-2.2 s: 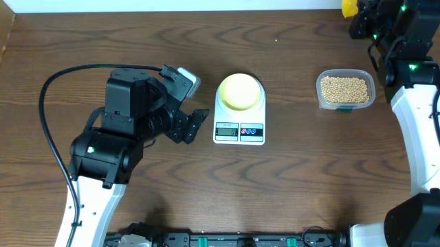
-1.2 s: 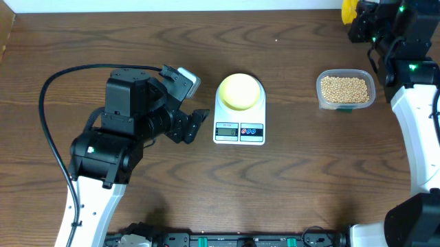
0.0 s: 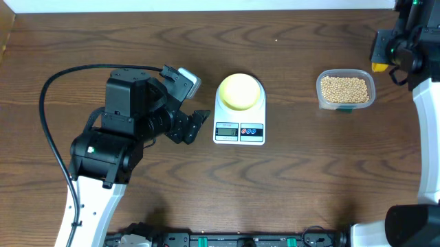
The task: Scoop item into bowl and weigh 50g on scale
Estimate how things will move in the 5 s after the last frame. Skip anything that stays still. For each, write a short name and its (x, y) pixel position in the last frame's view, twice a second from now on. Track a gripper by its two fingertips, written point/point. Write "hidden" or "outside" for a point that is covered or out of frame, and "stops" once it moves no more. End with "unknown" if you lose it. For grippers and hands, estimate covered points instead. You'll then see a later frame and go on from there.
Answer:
yellow measuring scoop: (380, 63) (366, 79) (357, 86) (351, 86) (352, 87) (353, 88) (355, 87) (357, 84) (357, 80) stops
robot's right gripper: (386, 44)/(386, 44) (366, 65)/(366, 65) (351, 74)/(351, 74) (346, 73)/(346, 73) (355, 73)/(355, 73) (358, 80)/(358, 80) (367, 82)/(367, 82) (375, 78)/(375, 78) (374, 74)/(374, 74) stops

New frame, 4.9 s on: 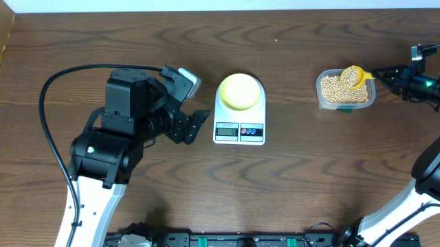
yellow measuring scoop: (356, 77) (356, 75) (355, 74) (350, 73) (337, 69) (309, 67) (281, 67) (253, 70) (249, 69) stops
robot's right gripper: (374, 72)/(374, 72) (374, 70)/(374, 70) (374, 70)/(374, 70) (373, 68)/(373, 68) (354, 64)/(354, 64) (330, 59)/(330, 59) (295, 57)/(295, 57) (265, 59)/(265, 59) (262, 59)/(262, 59) stops

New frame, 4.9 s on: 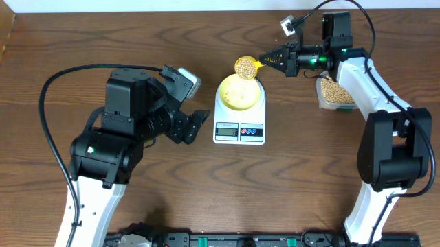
yellow measuring scoop: (249, 67) (245, 68) (244, 68) (242, 68) (240, 68) (239, 70) (239, 70) (239, 70) (240, 70) (240, 70) (239, 67)
robot's right gripper: (261, 59)/(261, 59) (256, 61)/(256, 61) (256, 61)/(256, 61) (254, 62)/(254, 62) (250, 64)/(250, 64) (249, 65)/(249, 65) stops

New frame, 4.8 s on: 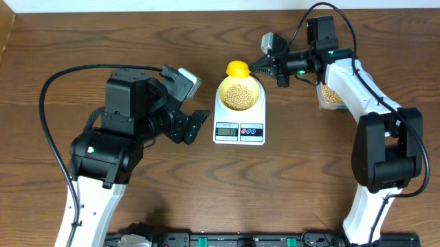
yellow measuring scoop: (240, 69) (237, 62) (253, 43) (280, 19) hidden (351, 90) (353, 95) (350, 93) (346, 91) (347, 91) (353, 89)
robot's right gripper: (250, 68)/(250, 68) (248, 68)/(248, 68) (255, 36)/(255, 36) (327, 27)/(327, 27) (354, 66)/(354, 66) (350, 72)/(350, 72) (348, 81)/(348, 81) (342, 84)/(342, 84) (344, 82)/(344, 82) (352, 83)/(352, 83) (367, 85)/(367, 85)

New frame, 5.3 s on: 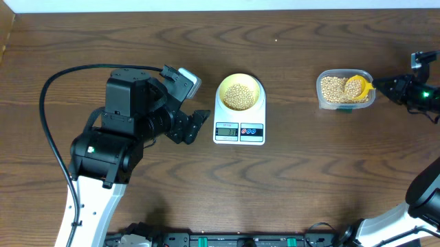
yellow measuring scoop: (358, 88) (355, 80) (339, 67) (295, 59) (262, 67) (252, 71) (250, 71) (245, 72) stops
robot's right gripper: (375, 82)/(375, 82) (372, 76)/(372, 76) (355, 61)/(355, 61) (310, 52)/(310, 52) (274, 59)/(274, 59) (264, 62)/(264, 62) (259, 63)/(259, 63) (252, 66)/(252, 66) stops

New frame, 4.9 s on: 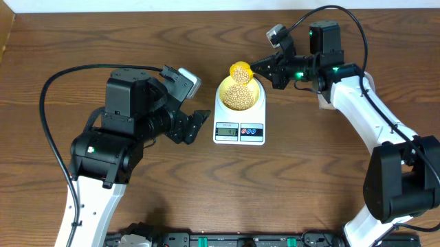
yellow measuring scoop: (243, 72) (243, 72) (241, 75) (292, 65) (344, 55) (361, 68) (365, 76) hidden (332, 55) (273, 60) (242, 72)
robot's right gripper: (252, 67)/(252, 67) (252, 67)/(252, 67) (252, 68)/(252, 68) (313, 50)/(313, 50) (363, 51)/(363, 51) (370, 70)/(370, 70) (374, 67)/(374, 67) (364, 70)/(364, 70) (336, 57)/(336, 57) (260, 55)/(260, 55) (242, 72)/(242, 72)

